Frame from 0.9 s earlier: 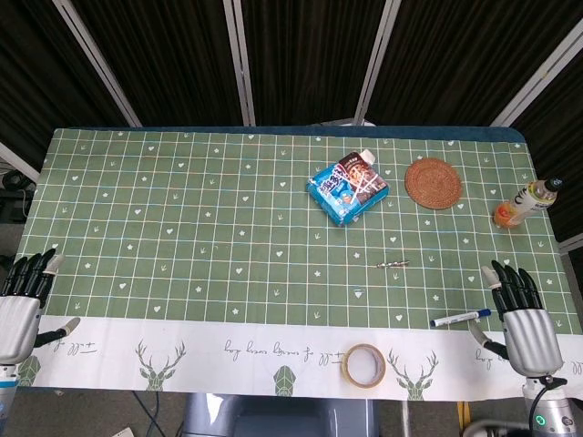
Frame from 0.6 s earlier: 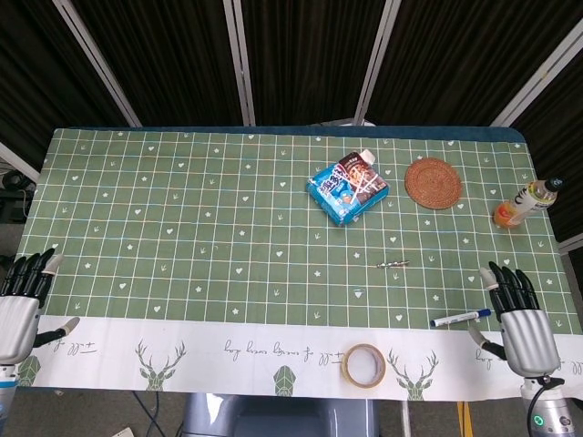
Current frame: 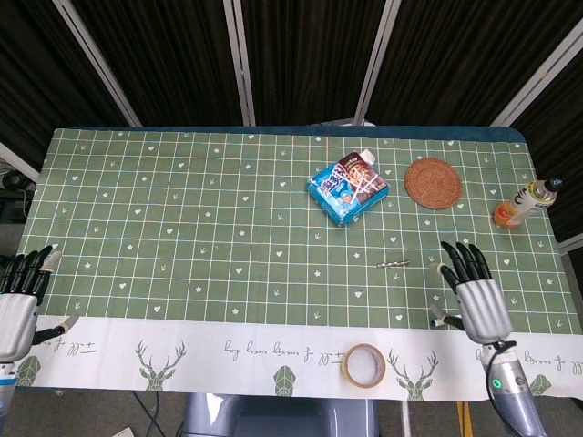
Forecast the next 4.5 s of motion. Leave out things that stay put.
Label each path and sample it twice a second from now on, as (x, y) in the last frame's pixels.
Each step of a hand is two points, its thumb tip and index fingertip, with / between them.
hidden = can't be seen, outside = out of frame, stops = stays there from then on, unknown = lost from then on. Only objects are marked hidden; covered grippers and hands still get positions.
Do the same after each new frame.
small metal drill bit: (393, 265) (393, 265) (393, 265) (393, 265) (391, 265) (382, 266) (364, 272) (350, 278) (349, 283) (348, 285)
right robot hand: (432, 306)/(431, 265) (381, 282)/(379, 260) (378, 272)/(377, 257) (378, 269)/(378, 259) (379, 268)/(379, 262) (371, 268)/(371, 263) (355, 273)/(356, 266) (342, 277)/(344, 269) (342, 280)/(344, 274) (342, 282)/(343, 277)

